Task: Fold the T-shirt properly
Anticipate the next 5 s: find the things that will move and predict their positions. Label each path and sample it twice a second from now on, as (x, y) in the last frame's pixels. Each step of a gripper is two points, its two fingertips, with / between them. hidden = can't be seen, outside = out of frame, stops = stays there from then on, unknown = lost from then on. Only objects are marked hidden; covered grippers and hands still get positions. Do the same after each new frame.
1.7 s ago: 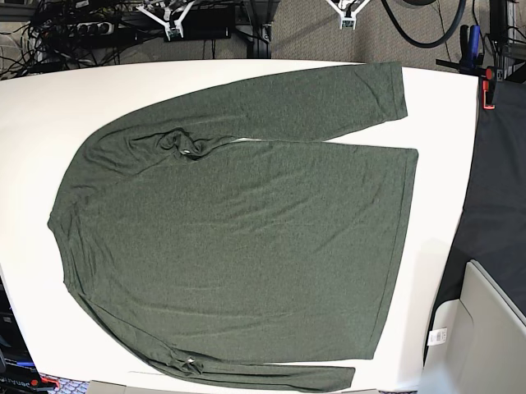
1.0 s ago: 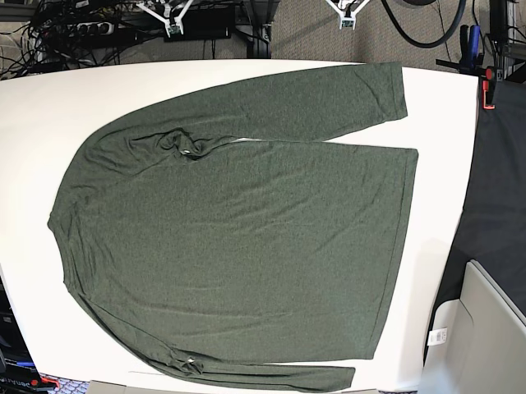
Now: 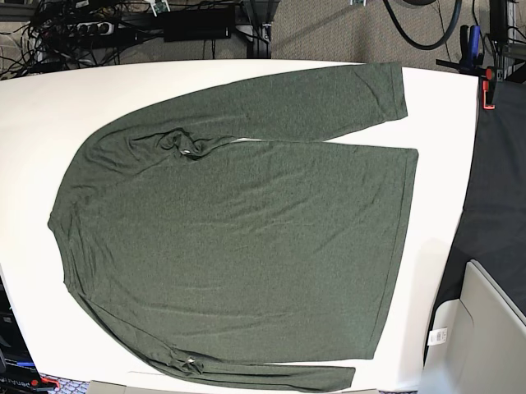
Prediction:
robot's left gripper: outside outside (387, 5)/(386, 5) (397, 42)/(396, 42) (395, 64)/(391, 64) (400, 67)/(395, 67) (402, 64)/(386, 63) (394, 70)/(379, 70) (401, 69)/(386, 69) (404, 71)/(388, 71) (397, 76)/(381, 76)
robot's right gripper: outside outside (129, 4)/(128, 4) (113, 24)/(112, 24) (106, 44)/(105, 44) (104, 46)/(103, 46) stops

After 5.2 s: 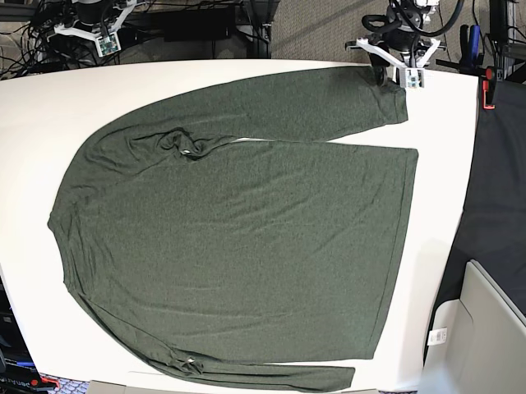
robot's left gripper: (396, 79)/(380, 80) (389, 80)/(388, 80) (393, 84)/(392, 84) stops
robot's right gripper: (102, 48)/(101, 49) (102, 49)/(101, 49) (102, 55)/(101, 56) (96, 85)/(92, 87) (109, 115)/(97, 123) (119, 102)/(109, 113) (146, 84)/(132, 92) (126, 83)/(113, 82) (130, 114)/(121, 110) (132, 125)/(125, 121) (130, 113)/(129, 112)

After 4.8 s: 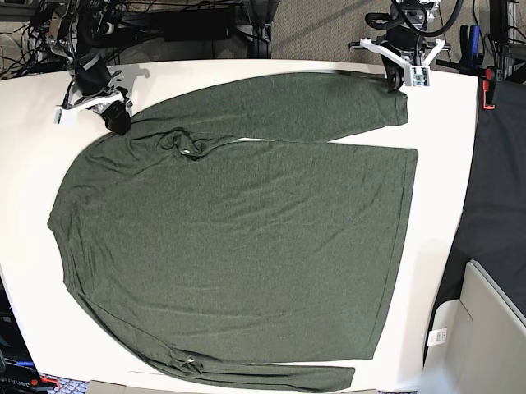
robot's left gripper: (394, 83)/(393, 83) (401, 83)/(400, 83) (409, 78)/(408, 78) (408, 78)/(408, 78) (408, 78)/(407, 78) (408, 78)/(407, 78) (408, 77)/(407, 77) (408, 72)/(407, 72) (407, 70)/(406, 70) (399, 67)/(398, 67) (398, 67)/(398, 67)
robot's right gripper: (130, 121)/(129, 120) (136, 91)/(135, 90) (108, 80)/(106, 80) (115, 104)/(104, 98) (120, 119)/(113, 111) (138, 109)/(132, 102) (136, 86)/(129, 79) (138, 95)/(131, 87) (104, 42)/(100, 33) (78, 60)/(75, 49) (103, 93)/(98, 82)

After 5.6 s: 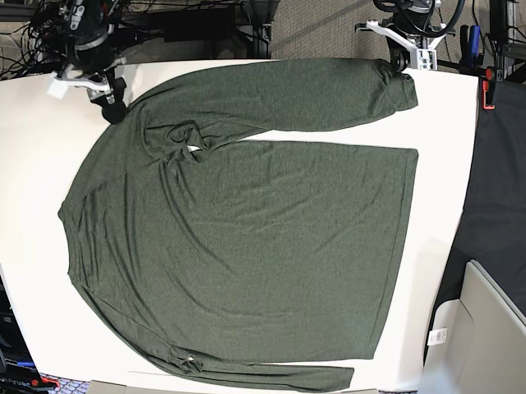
robot's right gripper: (127, 116)/(122, 106) (135, 126)/(131, 115) (142, 115)/(141, 114) (122, 78)/(121, 78) (110, 103)/(106, 100) (113, 102)/(108, 94) (124, 111)/(121, 103) (125, 109)/(123, 103) (131, 106)/(131, 106) (127, 109)/(127, 108) (125, 111)/(124, 111)

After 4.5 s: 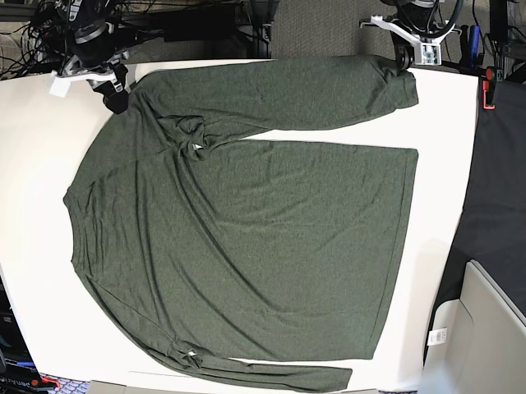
green long-sleeved T-shirt: (239, 219) (239, 219) (239, 219) (239, 218) (239, 218) (240, 218) (234, 208) (224, 201) (221, 209) (219, 220) (219, 225)
robot's left gripper: (402, 64)/(401, 64) (402, 61)/(401, 61) (402, 54)/(401, 54) (402, 54)/(401, 54) (402, 54)/(401, 54) (402, 54)/(401, 54) (403, 56)/(402, 56) (406, 53)/(405, 53) (410, 79)/(409, 79) (415, 136)/(414, 136) (417, 187)/(416, 187)
robot's right gripper: (127, 109)/(127, 108) (125, 111)/(124, 111) (122, 105)/(121, 105) (118, 105)/(113, 96) (133, 120)/(129, 110) (145, 113)/(145, 113) (114, 99)/(113, 99) (88, 83)/(88, 82) (84, 96)/(83, 96) (85, 127)/(85, 127) (97, 149)/(97, 149)

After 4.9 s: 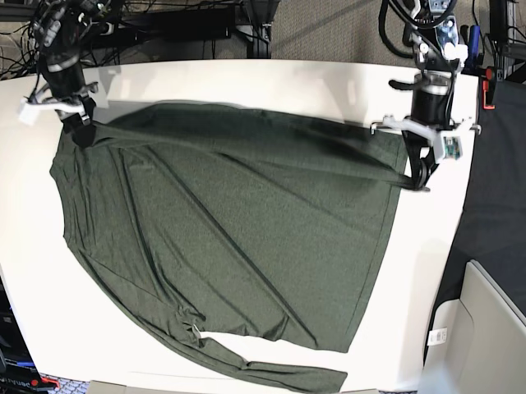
robot's left gripper: (418, 180)/(417, 181) (411, 174)/(410, 174) (415, 172)/(405, 173) (415, 171)/(404, 171) (415, 160)/(405, 160) (418, 148)/(408, 148) (421, 133)/(404, 132) (424, 133)/(407, 131) (403, 120)/(387, 121) (417, 128)/(409, 137) (403, 127)/(397, 138)
robot's right gripper: (93, 143)/(93, 143) (104, 147)/(104, 146) (92, 155)/(92, 155) (97, 152)/(94, 146) (98, 152)/(96, 142) (92, 125)/(89, 115) (61, 117)/(58, 107) stops

